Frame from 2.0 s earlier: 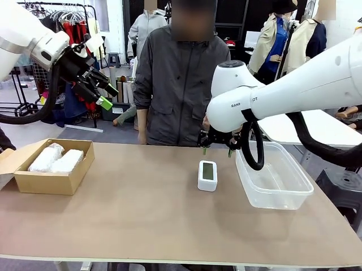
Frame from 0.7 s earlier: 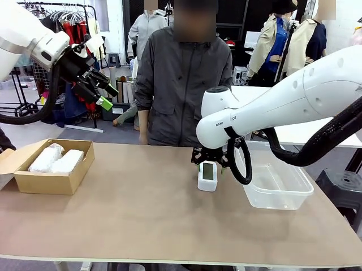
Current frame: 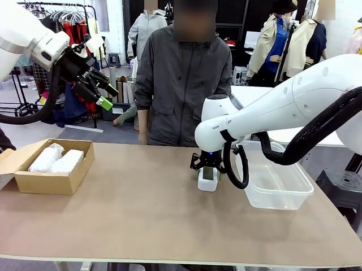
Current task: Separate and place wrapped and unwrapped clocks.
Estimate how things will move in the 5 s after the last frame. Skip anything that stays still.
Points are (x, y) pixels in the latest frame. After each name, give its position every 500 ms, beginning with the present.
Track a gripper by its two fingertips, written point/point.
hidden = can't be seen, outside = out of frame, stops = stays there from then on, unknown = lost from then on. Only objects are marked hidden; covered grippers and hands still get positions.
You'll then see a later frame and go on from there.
white digital clock: (208, 176) (209, 176) (212, 165) (213, 151) (213, 133) (213, 114) (213, 104) (213, 104) (213, 105) (217, 107) (237, 116)
robot's right gripper: (220, 179)/(199, 175) (218, 179)/(201, 176) (220, 170)/(201, 169) (225, 152)/(205, 154) (221, 127)/(201, 130) (222, 109)/(201, 112) (224, 103)/(202, 106) (223, 105)/(202, 107) (223, 105)/(202, 107) (224, 105)/(203, 108) (241, 101)/(220, 103)

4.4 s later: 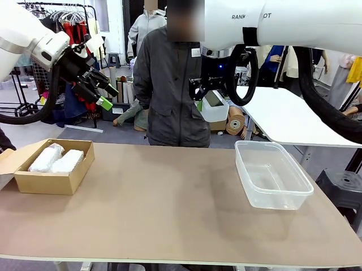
white digital clock: (213, 105) (233, 114) (253, 123) (267, 130) (269, 135) (270, 137) (273, 149) (275, 162) (277, 171) (275, 175) (274, 179)
robot's right gripper: (223, 105)/(202, 108) (237, 102)/(215, 104) (264, 111)/(243, 111) (278, 134)/(257, 133) (279, 137)/(258, 136) (279, 137)/(258, 136) (282, 144)/(261, 142) (287, 164)/(267, 163) (285, 171)/(266, 170) (281, 171)/(263, 170) (281, 177)/(263, 177)

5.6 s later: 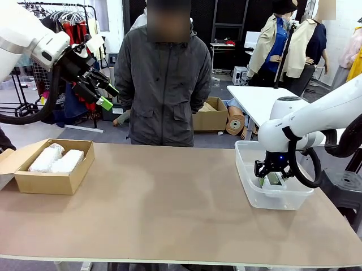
robot's right gripper: (281, 184)/(263, 183) (280, 184)/(262, 183) (283, 182)/(260, 180) (283, 174)/(260, 173) (280, 156)/(256, 154) (279, 151)/(256, 150) (279, 152)/(256, 151) (264, 149)/(246, 150) (261, 143)/(252, 144) (234, 126)/(230, 126) (226, 106)/(224, 108)

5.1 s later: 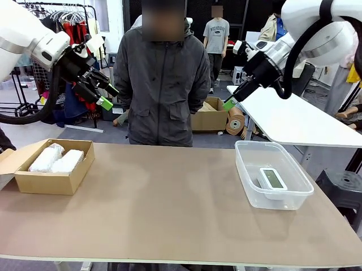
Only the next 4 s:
robot's right gripper: (228, 104)/(227, 107) (238, 94)/(241, 101) (234, 91)/(239, 100) stops

